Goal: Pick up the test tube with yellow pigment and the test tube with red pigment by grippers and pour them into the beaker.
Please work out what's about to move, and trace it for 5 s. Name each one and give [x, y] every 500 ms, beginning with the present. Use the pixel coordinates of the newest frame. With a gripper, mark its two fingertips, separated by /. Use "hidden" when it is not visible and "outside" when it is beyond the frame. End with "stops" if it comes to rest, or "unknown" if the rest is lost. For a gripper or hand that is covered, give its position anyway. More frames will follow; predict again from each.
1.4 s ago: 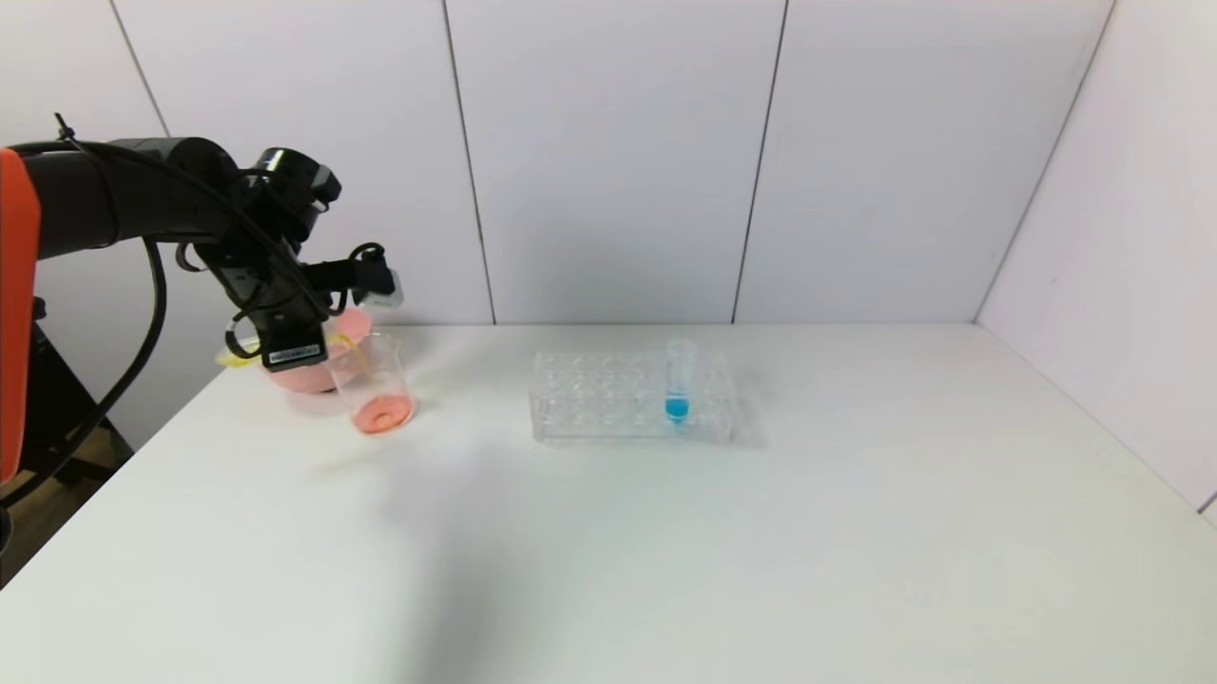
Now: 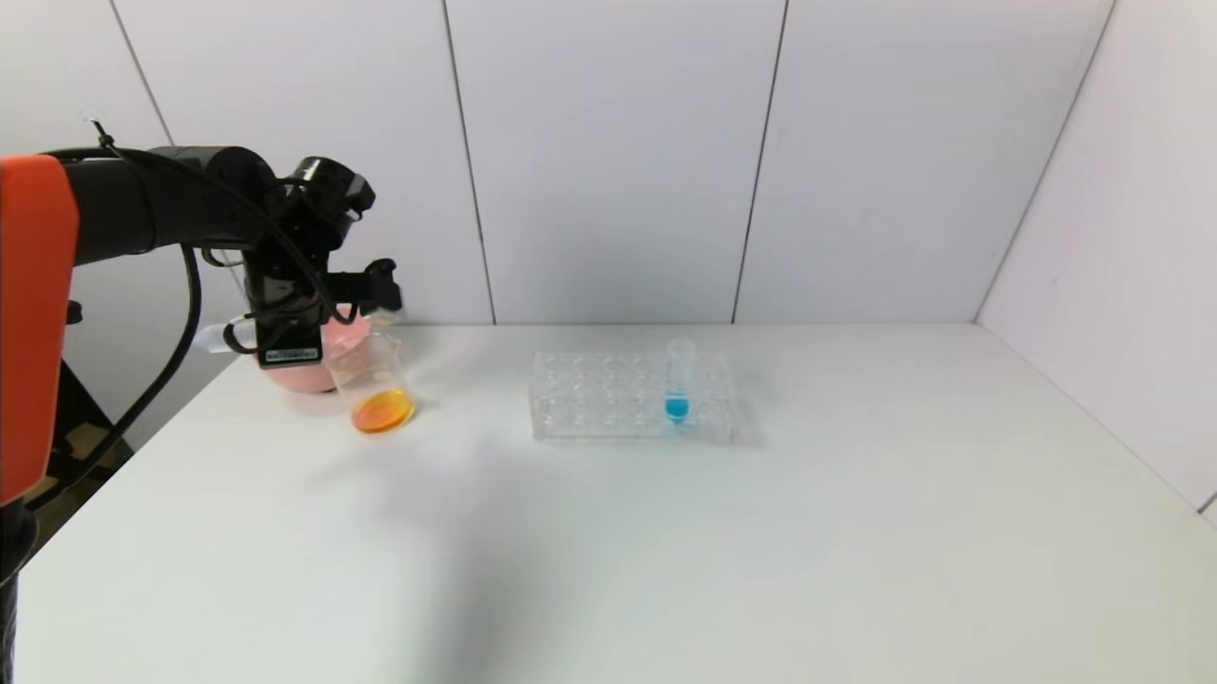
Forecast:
clear test tube with yellow pigment: [291, 332] [302, 325] [314, 303] [286, 282] [224, 275] [224, 287] [260, 303] [296, 320] [322, 334] stops
robot's left gripper: [285, 327]/[287, 347] [289, 323]/[290, 344] [310, 307]/[319, 326] [296, 275]/[317, 282] [208, 262]/[233, 258] [210, 264]/[234, 259] [263, 260]/[283, 256] [288, 278]/[306, 275] [274, 283]/[322, 275] [250, 279]/[328, 268] [266, 276]/[354, 272]

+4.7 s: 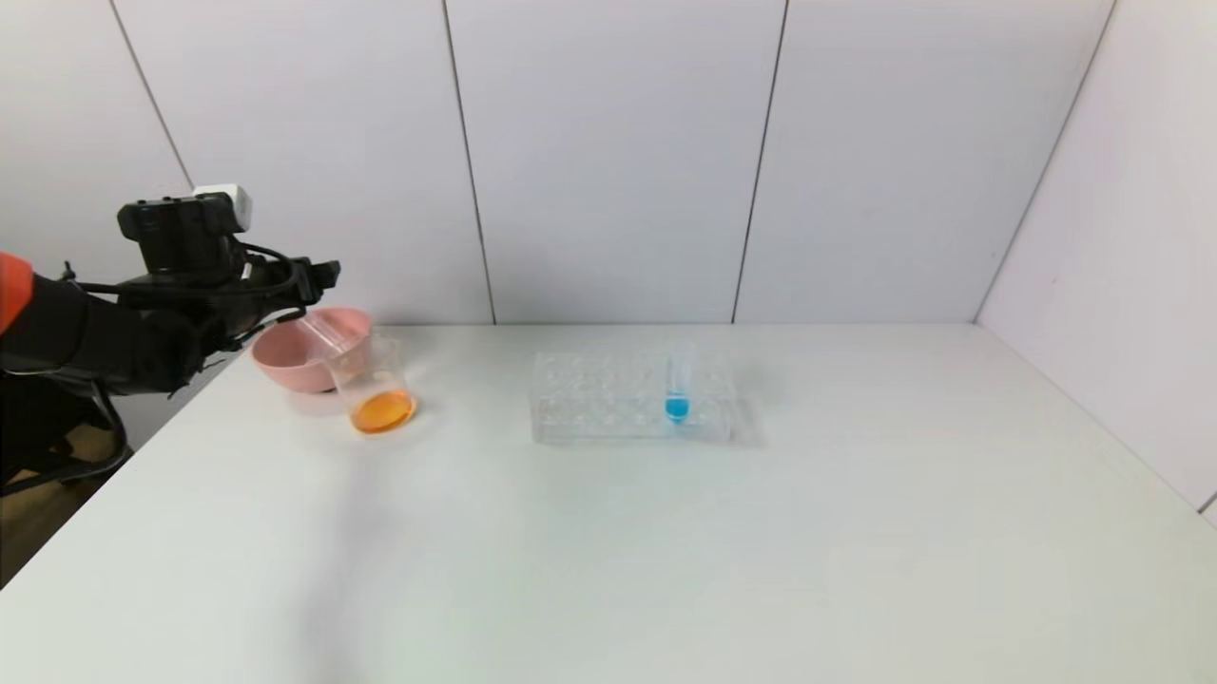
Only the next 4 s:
robot's left gripper: [245, 275]/[327, 264] [265, 270]/[360, 272] [65, 266]/[204, 283] outside outside outside outside outside outside

